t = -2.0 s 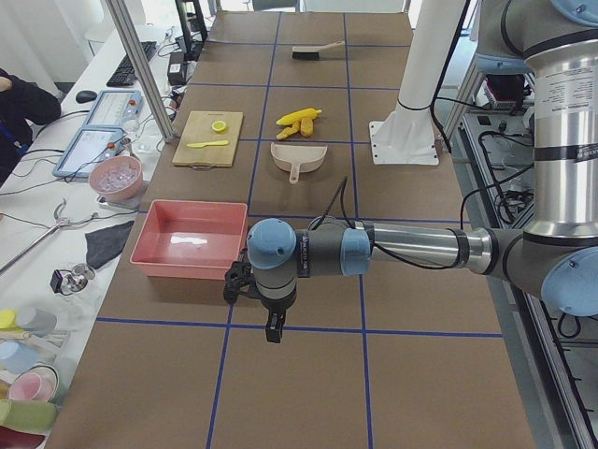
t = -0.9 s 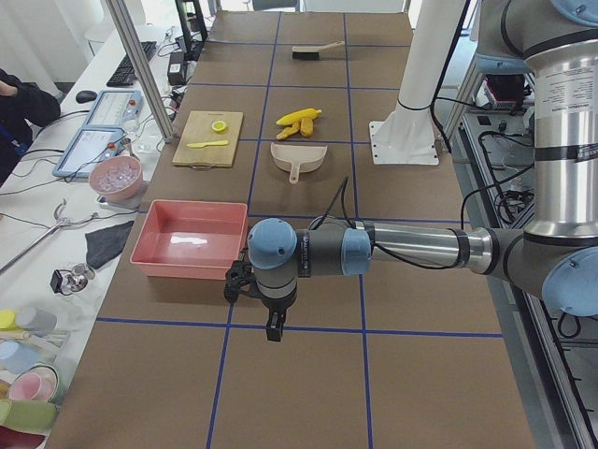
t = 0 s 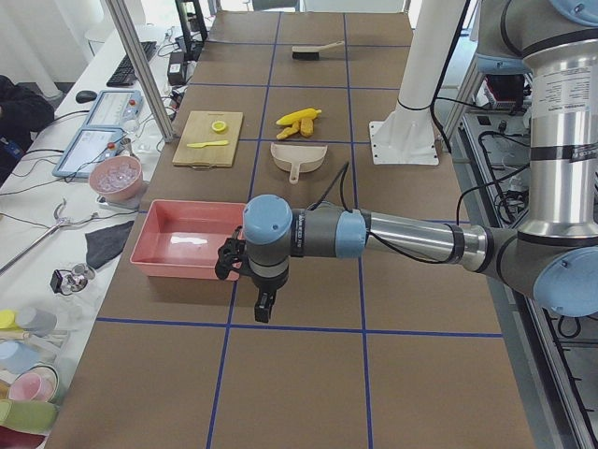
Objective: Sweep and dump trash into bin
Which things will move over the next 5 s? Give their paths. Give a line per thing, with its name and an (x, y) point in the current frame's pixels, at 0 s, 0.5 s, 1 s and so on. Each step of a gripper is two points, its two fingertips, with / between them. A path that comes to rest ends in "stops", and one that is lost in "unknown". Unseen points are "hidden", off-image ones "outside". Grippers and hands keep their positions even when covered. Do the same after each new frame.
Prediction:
robot's left gripper: (265, 315)/(275, 281) (233, 243)/(252, 218) (235, 191)/(260, 176) (257, 146)/(282, 139) (269, 126)/(294, 124) (273, 144)/(298, 145) (275, 160)/(299, 159) (274, 160)/(298, 158) (281, 161)/(303, 159) (284, 163)/(307, 161) (285, 167)/(307, 165)
robot's right gripper: outside outside outside outside outside outside (318, 9)/(321, 1) (323, 25)/(326, 17) (329, 33)/(330, 25) (331, 40)/(331, 32) (332, 44)/(332, 36)

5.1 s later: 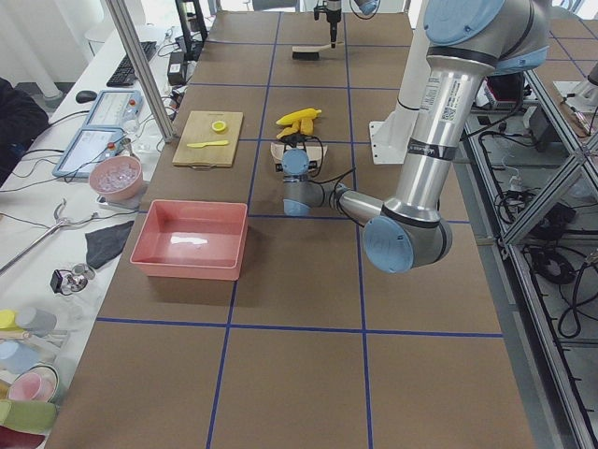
hand brush with black bristles: (312, 51) (313, 51) (313, 51) (313, 51) (309, 58) (309, 76) (312, 92) (312, 102) (311, 108) (311, 116) (310, 123)
yellow toy corn cob: (298, 116) (298, 116) (298, 116) (298, 116) (298, 116) (298, 116) (298, 116) (298, 117) (297, 122) (295, 129) (294, 136)
brown toy potato: (306, 126) (306, 126) (306, 126) (306, 126) (306, 126) (306, 126) (306, 126) (306, 126) (308, 131) (310, 136) (312, 142)
toy ginger root: (289, 131) (289, 131) (289, 131) (289, 131) (289, 131) (289, 131) (289, 131) (289, 131) (288, 135) (288, 140) (287, 144)
robot's right gripper: (332, 45)/(332, 37) (334, 48)/(333, 41) (335, 47)/(334, 44) (336, 45)/(336, 43) (332, 51)/(332, 49) (330, 72)/(330, 69) (335, 87)/(335, 84) (338, 96)/(337, 92) (339, 102)/(338, 99) (338, 111)/(337, 107) (338, 117)/(337, 113)

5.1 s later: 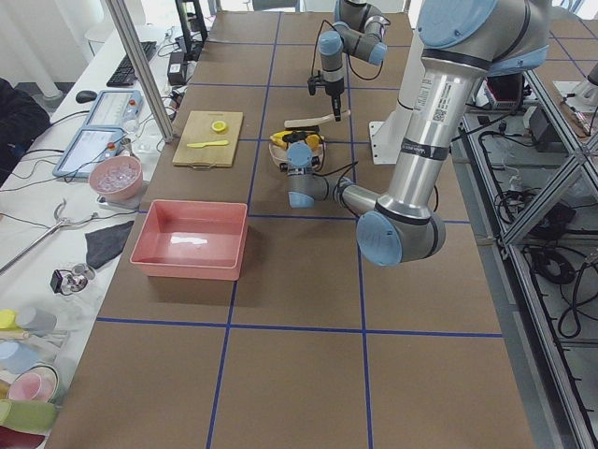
hand brush with black bristles: (310, 123) (310, 131) (310, 131) (310, 129) (304, 112) (301, 94) (299, 74) (297, 55) (298, 49) stops
beige dustpan: (296, 158) (296, 158) (296, 158) (296, 158) (296, 158) (296, 157) (295, 154) (294, 152) (278, 149) (256, 146) (238, 145)
yellow toy corn cob: (293, 137) (297, 146) (297, 148) (297, 148) (297, 148) (296, 146) (296, 144) (295, 142) (277, 138) (256, 134) (237, 133)
brown toy potato: (312, 142) (313, 149) (313, 150) (313, 150) (313, 150) (313, 148) (313, 146) (313, 144) (295, 141) (272, 138) (252, 137)
toy ginger root: (287, 145) (288, 152) (289, 153) (289, 153) (289, 153) (288, 152) (288, 150) (287, 148) (273, 146) (255, 144) (240, 145)
robot's left gripper: (289, 167)/(310, 163) (289, 167)/(310, 163) (289, 167)/(310, 163) (289, 167)/(310, 163) (289, 166)/(310, 163) (289, 167)/(310, 163) (290, 167)/(309, 164) (295, 163)/(303, 162) (292, 152)/(300, 151) (272, 149)/(280, 148) (251, 155)/(259, 151)
robot's right gripper: (338, 118)/(337, 114) (337, 126)/(337, 122) (338, 126)/(338, 123) (337, 125)/(337, 121) (332, 109)/(331, 105) (327, 83)/(327, 79) (322, 60)/(322, 56) (320, 47)/(320, 44) (323, 41)/(323, 38) stops

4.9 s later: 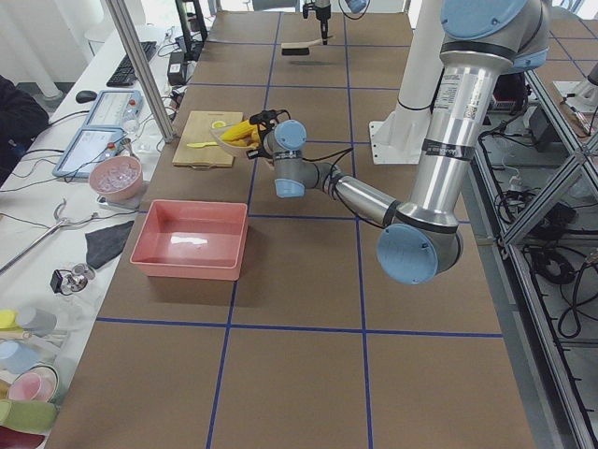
beige dustpan: (239, 143) (235, 152) (231, 160) (228, 167) (229, 167) (231, 158) (233, 148) (240, 136) (257, 117) (271, 120) (285, 135)
yellow toy corn cob: (238, 131) (230, 144) (222, 156) (215, 170) (218, 189) hidden hidden hidden (276, 191) stops
brown toy potato: (253, 136) (244, 144) (235, 152) (225, 164) (205, 203) (194, 213) (183, 222) (177, 228) stops
toy ginger root: (240, 142) (239, 157) (238, 171) (235, 188) (219, 218) (216, 232) (212, 246) (210, 254) stops
robot's left gripper: (255, 153)/(263, 151) (248, 161)/(253, 153) (250, 171)/(253, 162) (258, 163)/(256, 153) (260, 160)/(256, 150) (260, 161)/(256, 152) (263, 153)/(259, 143) (267, 139)/(267, 129) (277, 129)/(280, 120) (288, 132)/(296, 127) (306, 142)/(314, 139)
robot's right gripper: (324, 42)/(324, 39) (327, 41)/(327, 38) (329, 42)/(329, 40) (330, 43)/(329, 40) (330, 43)/(330, 41) (331, 44)/(330, 41) (331, 44)/(330, 41) (331, 44)/(330, 36) (329, 38)/(329, 31) (325, 24)/(325, 18) (316, 4)/outside

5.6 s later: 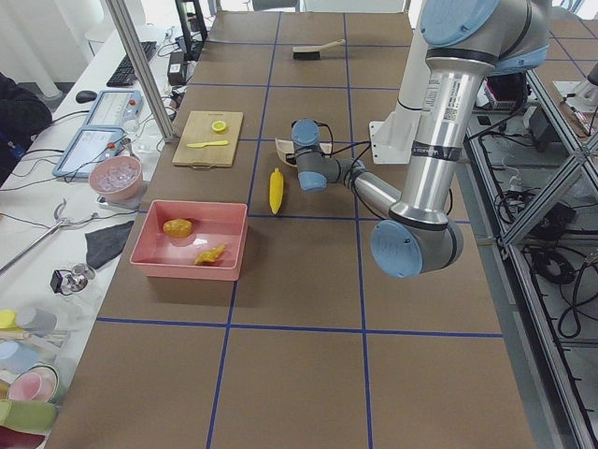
robot's left gripper: (301, 163)/(309, 163) (299, 164)/(307, 165) (302, 166)/(310, 166) (297, 163)/(316, 161) (291, 153)/(314, 152) (252, 161)/(278, 158) (232, 201)/(258, 190) (247, 259)/(265, 233) (262, 295)/(274, 264) (277, 339)/(283, 303) (279, 345)/(284, 309)

